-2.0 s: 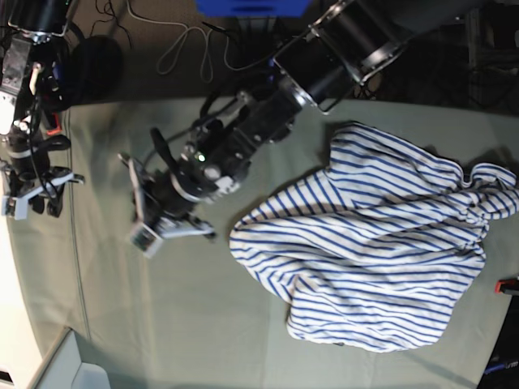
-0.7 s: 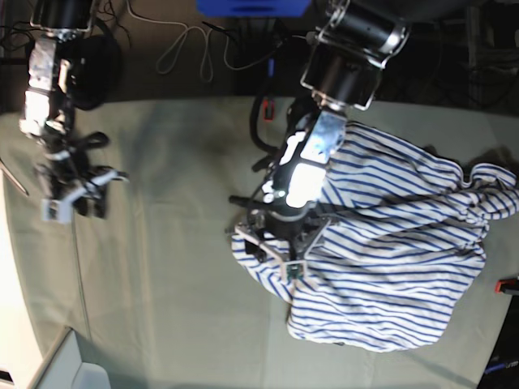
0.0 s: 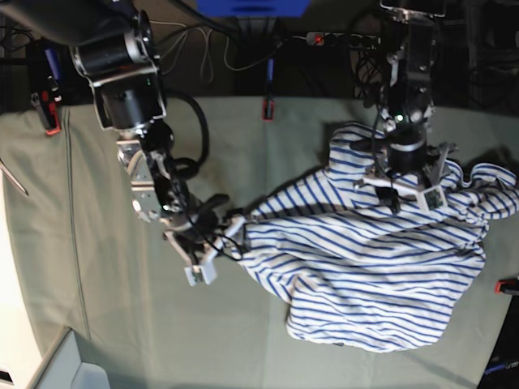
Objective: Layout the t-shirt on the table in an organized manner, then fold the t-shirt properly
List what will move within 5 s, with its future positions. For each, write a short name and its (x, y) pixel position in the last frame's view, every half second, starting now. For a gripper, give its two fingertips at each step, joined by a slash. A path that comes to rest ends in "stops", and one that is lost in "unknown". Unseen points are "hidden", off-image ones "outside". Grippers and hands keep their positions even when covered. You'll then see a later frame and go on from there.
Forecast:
blue and white striped t-shirt: (376, 241) (376, 241) (377, 241) (378, 242) (377, 242) (377, 242) (377, 242) (351, 242) (317, 225) (307, 219) (307, 219)
robot's left gripper: (421, 200)/(396, 210) (404, 141)/(378, 149) (390, 137)/(366, 146) (397, 137)/(374, 146) (397, 138)/(373, 147) (397, 138)/(373, 146) (396, 140)/(372, 149) (396, 144)/(372, 153) (394, 153)/(370, 163) (404, 153)/(382, 164) (389, 171)/(387, 172)
robot's right gripper: (245, 245)/(222, 248) (252, 257)/(229, 260) (251, 254)/(229, 257) (261, 247)/(252, 248) (217, 245)/(216, 245) (224, 238)/(211, 239) (252, 250)/(226, 251) (218, 253)/(217, 253) (148, 196)/(146, 196) (139, 179)/(138, 178) (142, 166)/(124, 167)

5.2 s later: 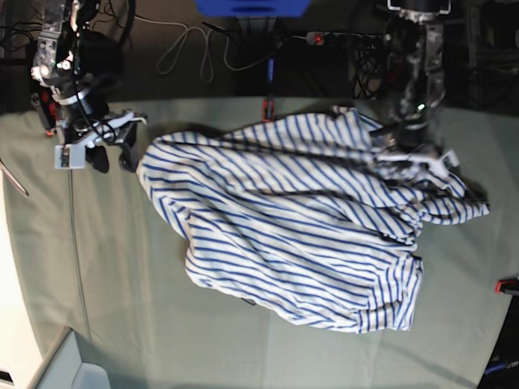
blue and white striped t-shirt: (307, 219) (331, 207) (331, 207) (315, 237) (281, 283) (256, 281) (260, 274) (271, 324) (253, 348) (259, 305) (267, 286)
robot's left gripper: (406, 160)/(404, 162) (467, 147)/(465, 148) (465, 143)/(464, 144) (475, 174)/(474, 176) (462, 240)/(461, 242) (454, 238)/(452, 239) (452, 174)/(451, 175) (466, 336)/(465, 337) outside (450, 268)/(449, 270) (439, 265)/(438, 266)
robot's right gripper: (137, 169)/(112, 169) (192, 255)/(168, 256) (201, 260)/(179, 259) (159, 292)/(157, 292) (57, 309)/(56, 307) (46, 293)/(44, 292) (37, 301)/(34, 300) outside outside (51, 301)/(48, 301) (89, 303)/(85, 301)

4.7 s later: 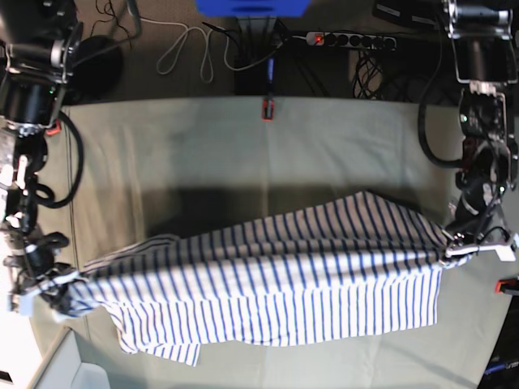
blue and white striped t-shirt: (271, 280) (264, 291) (263, 292) (263, 292) (264, 291) (272, 285) (290, 271) (285, 268) (269, 254) (264, 235) (263, 248)
robot's left gripper: (458, 250)/(457, 251) (438, 288)/(437, 290) (432, 270)/(419, 290) (411, 225)/(395, 249) (397, 234)/(387, 249) (407, 232)/(406, 233) (429, 188)/(429, 189) (430, 189)/(429, 190) (440, 195)/(439, 196) (467, 163)/(467, 164) (481, 168)/(481, 169)
robot's right gripper: (64, 307)/(61, 307) (82, 314)/(74, 311) (90, 305)/(66, 296) (91, 280)/(66, 274) (96, 247)/(71, 242) (94, 263)/(71, 253) (124, 260)/(100, 255) (133, 239)/(132, 239) (87, 201)/(85, 201) (82, 140)/(80, 140) (52, 141)/(50, 141)

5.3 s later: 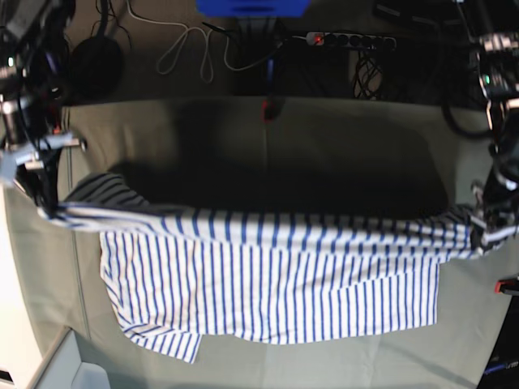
blue and white striped t-shirt: (264, 266) (250, 314) (231, 373) (247, 364) (260, 310) (265, 319) (247, 365) (178, 352) (238, 268) (245, 225) (245, 259)
robot's left gripper: (483, 240)/(482, 242) (436, 379)/(435, 380) outside outside (449, 333)/(448, 334) (433, 356)/(432, 357) outside outside (458, 214)/(457, 215) (439, 138)/(438, 139) (492, 202)/(491, 202)
robot's right gripper: (50, 204)/(48, 204) (57, 362)/(55, 362) outside outside (52, 297)/(49, 297) (38, 332)/(36, 332) outside (19, 321)/(17, 321) (55, 192)/(53, 192) (14, 147)/(13, 147) outside

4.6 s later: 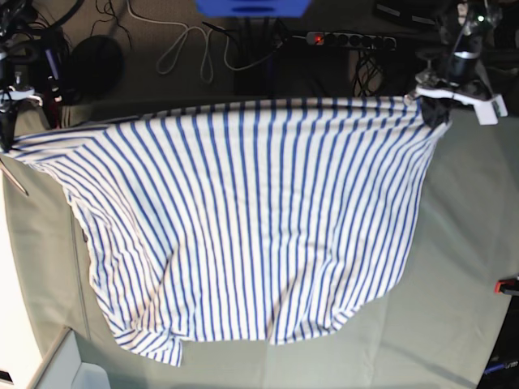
blue and white striped t-shirt: (243, 218) (246, 269) (242, 328) (203, 384) (222, 338) (242, 292) (261, 246) (260, 237) stops
robot's left gripper: (438, 122)/(437, 123) (499, 253)/(498, 253) outside outside (433, 336)/(432, 337) (450, 192)/(449, 193) (456, 167)/(455, 168) (451, 148)/(450, 149) (451, 113)/(431, 129) (466, 111)/(449, 130) (455, 113)/(442, 130)
robot's right gripper: (6, 143)/(4, 143) (1, 242)/outside outside outside (49, 299)/(47, 299) (59, 178)/(57, 178) (72, 141)/(70, 141) (64, 134)/(62, 134) stops

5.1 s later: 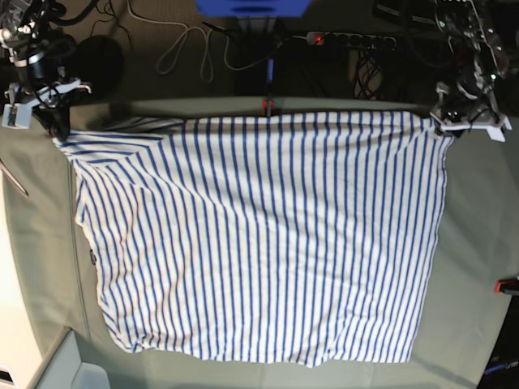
blue and white striped t-shirt: (261, 236) (262, 237) (262, 242) (261, 254) (261, 265) (261, 270) (262, 275) stops
robot's left gripper: (455, 117)/(444, 132) (447, 126)/(446, 128) (462, 151)/(461, 153) (470, 183)/(469, 184) (478, 233)/(477, 235) (460, 248)/(458, 249) (457, 261)/(456, 263) (456, 253)/(453, 259) (469, 240)/(458, 261) (450, 208)/(441, 228) (434, 214)/(433, 216)
robot's right gripper: (65, 137)/(63, 137) (65, 140)/(63, 140) (62, 146)/(61, 146) (67, 154)/(65, 154) (68, 191)/(66, 190) (84, 235)/(82, 235) (86, 253)/(84, 253) (101, 256)/(94, 256) (86, 251)/(65, 249) (101, 211)/(80, 210) (102, 207)/(81, 206)

